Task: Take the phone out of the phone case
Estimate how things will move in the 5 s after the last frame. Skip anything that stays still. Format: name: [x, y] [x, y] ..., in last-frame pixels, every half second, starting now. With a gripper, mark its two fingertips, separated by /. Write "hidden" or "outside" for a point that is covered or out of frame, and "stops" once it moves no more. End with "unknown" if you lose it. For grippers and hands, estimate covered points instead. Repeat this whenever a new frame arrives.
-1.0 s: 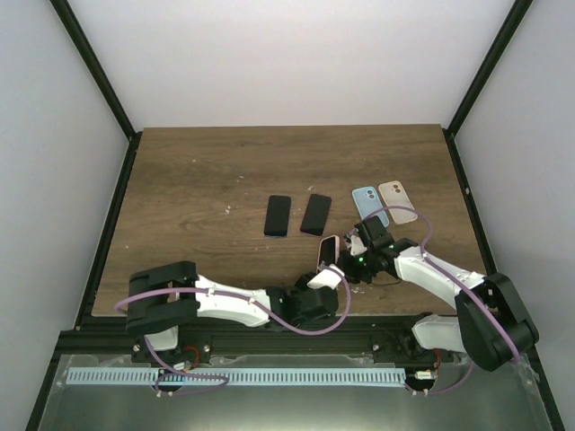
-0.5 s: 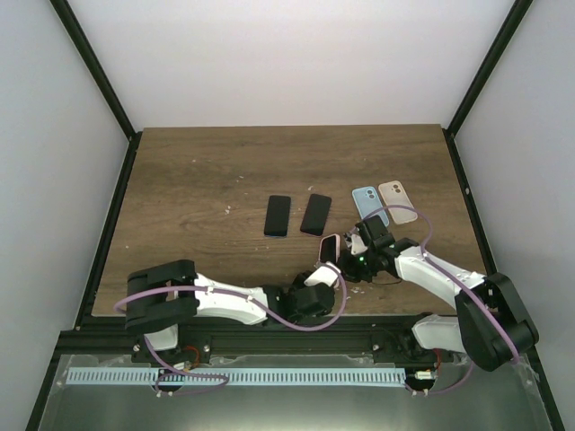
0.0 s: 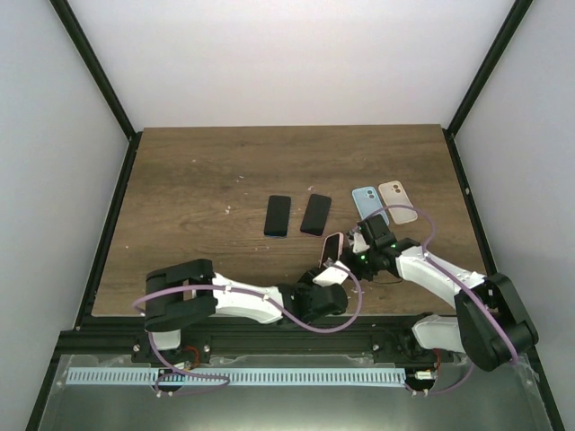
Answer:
black phone: [331, 251] [332, 251] [331, 248] [303, 234] [259, 219] [238, 210] [247, 209] [247, 212] stops
pink phone case: [331, 251] [334, 251] [338, 245] [343, 223] [346, 209] [350, 206] [351, 205] [348, 203] [340, 192] [357, 195] [368, 192]
light blue phone case: [370, 208] [370, 208] [370, 208] [370, 208] [370, 208] [370, 208] [370, 208] [370, 208] [370, 208] [370, 208] [387, 203]
beige phone case: [397, 202] [397, 202] [397, 202] [397, 202] [397, 202] [397, 202] [397, 202] [397, 202] hidden [397, 202] [410, 195]
robot's left gripper: [322, 269]/[333, 278] [325, 271]/[327, 272] [322, 269]/[323, 270] [307, 263]/[309, 264] [246, 229]/[248, 229] [242, 219]/[243, 220] [249, 220]/[251, 221] [248, 222]/[255, 227] [243, 213]/[259, 219] [238, 220]/[255, 226] [237, 222]/[254, 227]
robot's right gripper: [331, 272]/[332, 272] [330, 270]/[332, 270] [331, 267]/[333, 268] [346, 245]/[348, 245] [348, 223]/[350, 222] [353, 218]/[355, 218] [354, 218]/[356, 217] [354, 219]/[356, 218] [349, 204]/[351, 203] [365, 207]/[367, 206] [376, 203]/[378, 203]

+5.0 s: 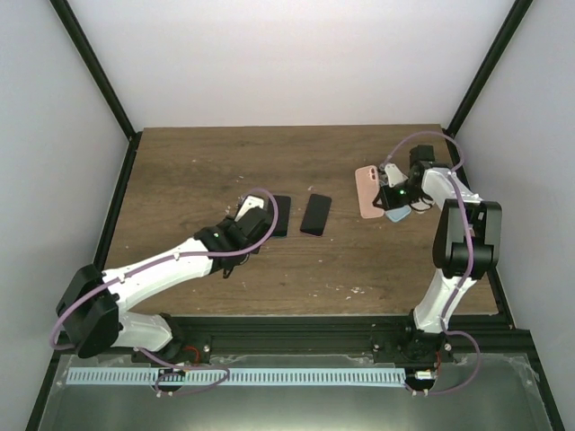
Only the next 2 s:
pink phone case: [369, 191] [363, 201] [357, 210] [353, 215] [353, 215]
robot's left gripper: [236, 222]/[254, 227] [234, 225]/[252, 230] [232, 226]/[250, 231] [220, 204]/[247, 212] [192, 194]/[226, 196]
robot's right gripper: [374, 204]/[376, 204] [356, 222]/[358, 222] [358, 222]/[364, 222] [365, 192]/[374, 191] [372, 172]/[403, 160]

